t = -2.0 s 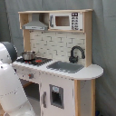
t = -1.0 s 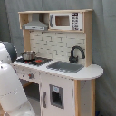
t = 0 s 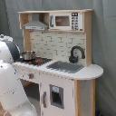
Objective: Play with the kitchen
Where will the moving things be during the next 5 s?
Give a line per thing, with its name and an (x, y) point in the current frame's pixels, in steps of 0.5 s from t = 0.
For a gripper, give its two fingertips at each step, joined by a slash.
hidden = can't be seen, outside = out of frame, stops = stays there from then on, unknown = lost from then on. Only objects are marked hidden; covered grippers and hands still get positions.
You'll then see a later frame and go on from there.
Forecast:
white robot gripper: (14, 51)/(8, 57) (16, 49)/(10, 55) (18, 49)/(12, 54) (20, 47)/(15, 53) (23, 47)/(17, 53) (25, 47)/(20, 53) (27, 48)/(21, 54) (28, 48)/(22, 54) (29, 47)/(23, 54) (28, 48)/(23, 55) (28, 49)/(22, 56)

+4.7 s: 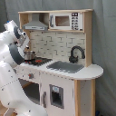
small steel pot: (29, 55) (29, 55) (29, 55) (29, 55) (29, 55) (29, 55) (30, 56) (30, 55) (32, 54) (34, 54) (35, 55)
white robot gripper: (28, 48)/(22, 55) (27, 49)/(22, 56) (27, 51)/(22, 57) (27, 52)/(23, 58) (28, 53)/(24, 59) (28, 54)/(25, 59) (28, 56)/(27, 57) (28, 54)/(27, 56) (30, 54)/(29, 56) (32, 54)/(31, 56) (33, 54)/(32, 56)

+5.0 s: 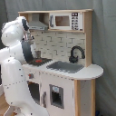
small steel pot: (35, 55) (35, 55) (37, 56) (39, 57) (43, 58) (46, 58) (52, 58) (59, 60) (63, 63) (65, 65) (64, 66)
white robot gripper: (33, 54)/(32, 56) (33, 55)/(32, 57) (35, 56)/(33, 58) (37, 57)/(36, 59) (40, 58)/(39, 60) (43, 58)/(42, 60) (48, 59)/(47, 61) (54, 61)/(53, 63) (58, 65)/(57, 67) (60, 65)/(58, 68) (60, 64)/(55, 68)

